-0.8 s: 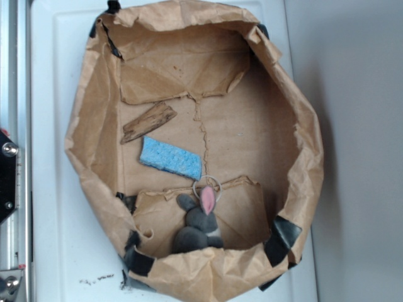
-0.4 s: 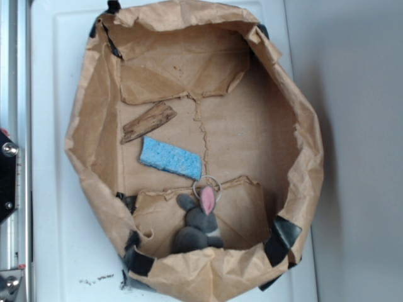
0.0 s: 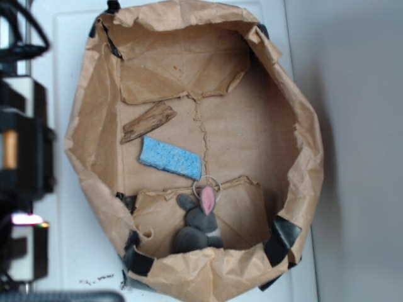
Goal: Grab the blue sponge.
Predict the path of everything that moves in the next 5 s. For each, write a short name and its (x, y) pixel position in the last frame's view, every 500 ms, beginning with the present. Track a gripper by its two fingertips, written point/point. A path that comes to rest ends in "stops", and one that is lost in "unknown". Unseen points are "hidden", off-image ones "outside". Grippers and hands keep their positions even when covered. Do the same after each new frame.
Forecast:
black robot gripper: (33, 101)/(33, 252) (138, 112)/(112, 241) (175, 116)/(152, 216) (185, 116)/(165, 204) (185, 115)/(168, 195) (183, 119)/(170, 183) (184, 125)/(173, 180) (183, 128)/(169, 182) (180, 128)/(165, 184) (179, 130)/(167, 182) (175, 133)/(171, 174)

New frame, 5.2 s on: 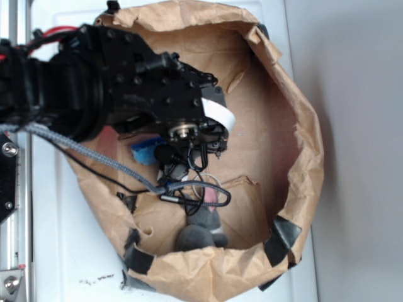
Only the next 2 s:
blue sponge: (164, 149) (164, 144) (165, 141) (101, 153) (86, 158)
black robot gripper: (173, 133)/(173, 169) (172, 128)/(177, 161) (175, 125)/(179, 158) (113, 135)/(118, 171) (95, 139)/(100, 177)

